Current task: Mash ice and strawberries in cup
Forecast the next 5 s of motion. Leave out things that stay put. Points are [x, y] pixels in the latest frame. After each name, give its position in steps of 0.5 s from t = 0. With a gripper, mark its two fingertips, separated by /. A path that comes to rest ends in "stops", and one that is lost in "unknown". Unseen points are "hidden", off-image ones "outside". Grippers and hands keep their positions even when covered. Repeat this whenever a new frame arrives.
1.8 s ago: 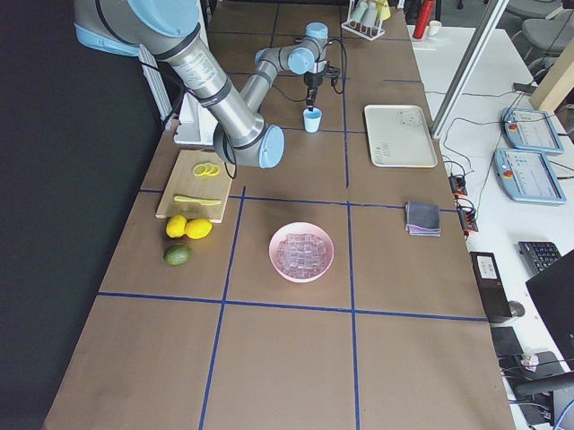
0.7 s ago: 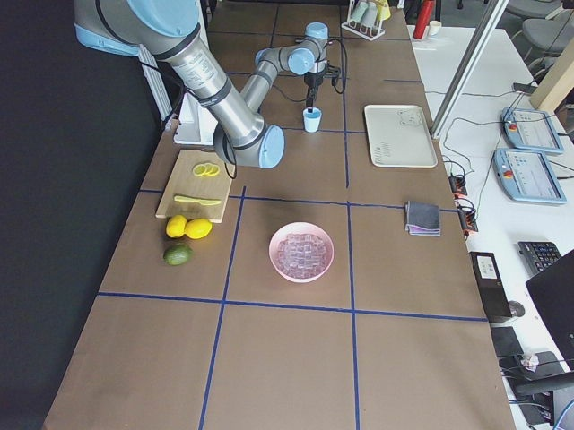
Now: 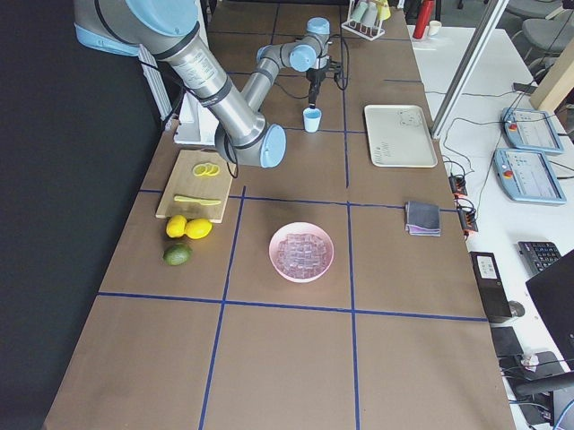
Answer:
red strawberry: hidden hidden hidden [312, 59] [312, 59] [312, 59] [312, 59] [312, 56] [312, 54] [315, 62] [320, 76]
robot's left gripper: outside outside [323, 16]/[322, 22] [317, 38]/[317, 46] [314, 49]/[314, 57] [314, 53]/[314, 61] [314, 54]/[314, 63] [313, 58]/[313, 62] [310, 54]/[310, 57] [319, 54]/[319, 57] [325, 68]/[327, 71]
robot's right gripper: [317, 95]/[313, 108] [328, 93]/[325, 107] [341, 119]/[341, 135] [347, 155]/[351, 176] [346, 179]/[352, 201] [346, 181]/[352, 204] [347, 181]/[352, 204] [347, 180]/[352, 203] [342, 191]/[346, 216] [322, 231]/[328, 260] [299, 263]/[304, 294]

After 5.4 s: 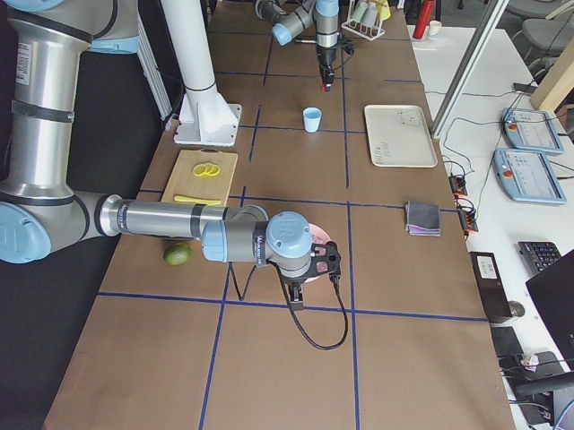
red strawberry: [324, 89] [316, 98] [311, 104] [312, 106] [312, 107] hidden hidden hidden hidden hidden hidden
robot's left gripper: [325, 89]/[327, 92] [318, 99]/[320, 102] [312, 104]/[313, 107] [312, 105]/[314, 108] [313, 106]/[315, 109] [313, 104]/[316, 111] [313, 100]/[317, 110] [320, 89]/[324, 100] [321, 61]/[323, 72] [326, 33]/[324, 44] [327, 9]/[323, 19]
robot's right gripper: [295, 268]/[298, 301] [302, 269]/[304, 302] [306, 269]/[308, 302] [306, 268]/[309, 301] [306, 268]/[309, 301] [307, 268]/[309, 301] [307, 268]/[309, 301] [308, 272]/[310, 305] [307, 276]/[309, 308] stops

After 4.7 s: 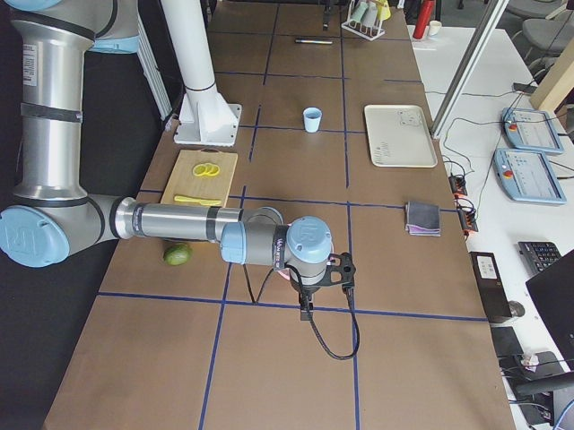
metal muddler with black tip: [313, 40] [313, 40] [313, 40] [313, 40] [313, 40] [313, 40] [313, 40] [313, 41] [319, 42] [327, 44] [335, 46]
robot's left gripper: [327, 18]/[325, 29] [325, 10]/[323, 19] [325, 20]/[325, 28] [325, 32]/[326, 40] [323, 36]/[324, 45] [322, 38]/[323, 46] [323, 38]/[323, 46] [323, 42]/[324, 45] [328, 41]/[327, 43] [343, 36]/[342, 38] [350, 40]/[348, 43]
robot's right gripper: [305, 279]/[306, 311] [307, 277]/[308, 310] [308, 277]/[309, 310] [308, 277]/[309, 310] [309, 277]/[310, 310] [309, 277]/[310, 310] [309, 277]/[310, 310] [309, 277]/[310, 310] [309, 275]/[310, 308] [311, 270]/[313, 303] [311, 265]/[313, 298]

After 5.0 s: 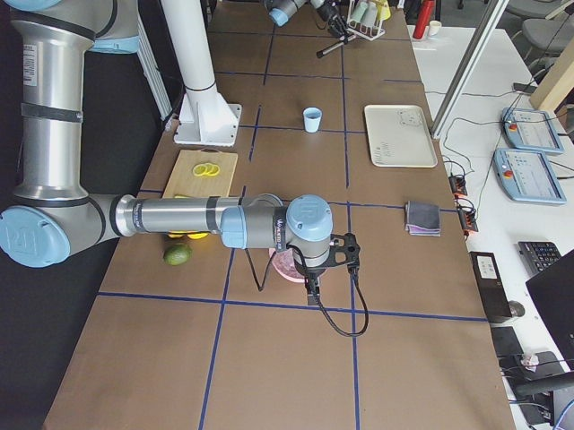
metal muddler with black tip: [335, 46] [329, 49] [322, 53] [321, 65] [323, 79] [321, 86] [319, 91] [317, 96] [316, 89] [315, 82] [313, 75]
robot's left gripper: [350, 41]/[348, 43] [344, 35]/[341, 37] [334, 37]/[330, 39] [329, 49]/[325, 52] [332, 65]/[328, 68] [331, 75]/[327, 77] [327, 79]/[323, 81] [327, 83]/[323, 85] [326, 89]/[322, 91] [326, 84]/[322, 86] [326, 63]/[322, 64]

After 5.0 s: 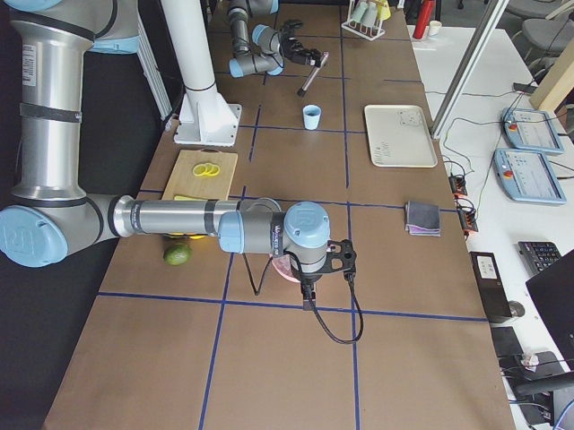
metal muddler with black tip: [313, 74] [330, 60] [347, 46] [342, 40] [330, 36] [319, 32] [316, 33] [314, 34] [314, 37] stops
robot's left gripper: [327, 62]/[322, 63] [342, 41]/[338, 42] [366, 36]/[364, 37] [363, 40]/[363, 41] [343, 33]/[343, 35] [329, 34]/[329, 37] [323, 35]/[323, 38] [324, 36]/[324, 39] [325, 35]/[325, 38] [325, 31]/[324, 38] [324, 27]/[323, 36]

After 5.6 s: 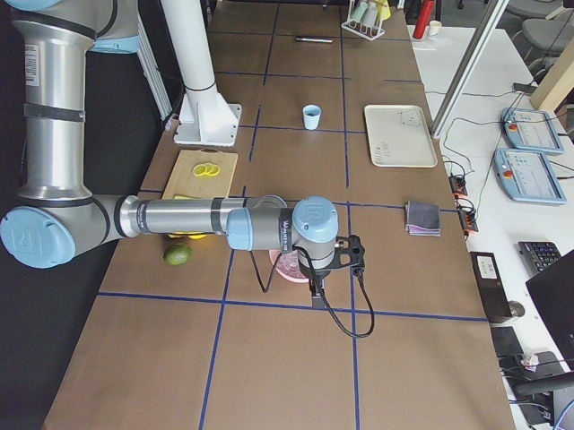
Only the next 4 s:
robot's left gripper: [327, 1]/[324, 10] outside outside outside outside/[318, 1] outside outside stops
robot's right gripper: [314, 268]/[317, 300] [314, 269]/[317, 302] [310, 276]/[311, 309] stops

